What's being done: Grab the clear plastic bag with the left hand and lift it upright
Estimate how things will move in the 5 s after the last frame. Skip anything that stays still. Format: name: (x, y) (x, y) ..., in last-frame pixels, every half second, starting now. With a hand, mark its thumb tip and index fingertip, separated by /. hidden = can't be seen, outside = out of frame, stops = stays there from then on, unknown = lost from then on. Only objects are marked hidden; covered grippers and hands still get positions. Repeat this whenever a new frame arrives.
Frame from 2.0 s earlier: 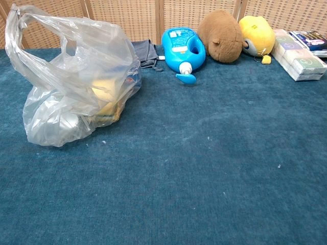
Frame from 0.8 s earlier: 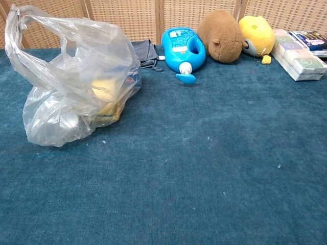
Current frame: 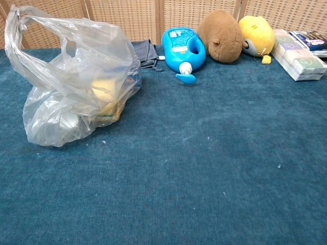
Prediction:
left robot hand: outside outside (0, 0)/(5, 27) (1, 0)/(26, 20) (8, 0)/(49, 26) (21, 0)/(63, 30) (30, 0)/(72, 33) (39, 0)/(81, 19) (45, 0)/(87, 16) (32, 0)/(75, 28) (28, 0)/(71, 4)

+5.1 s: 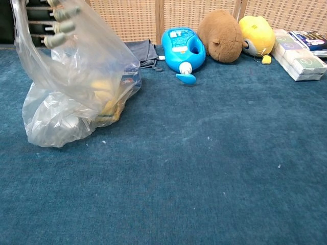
clear plastic bag with items: (75, 78) (73, 76) (74, 80) (74, 84) (73, 83) (73, 85) (72, 85) (72, 86) (73, 87) (78, 86) (79, 87)
left robot hand: (28, 0)/(71, 0) (19, 0)/(61, 2) (12, 0)/(55, 9) (5, 0)/(49, 31) (0, 0)/(37, 27) (0, 0)/(34, 44) (0, 1)/(29, 39) (0, 6)/(27, 52) (2, 7)/(35, 53) (18, 10)/(61, 57) (32, 7)/(77, 54)

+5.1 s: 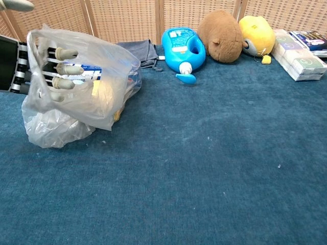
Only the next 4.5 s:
clear plastic bag with items: (79, 87) (79, 87) (80, 88) (80, 83) (74, 74) (68, 72) (68, 69) (69, 64) (76, 62) (83, 58)
left robot hand: (34, 7)/(78, 53) (43, 4)/(86, 52) (61, 7)/(103, 53) (63, 0)/(100, 27) (47, 0)/(67, 0) (23, 0)/(41, 0) outside outside outside outside

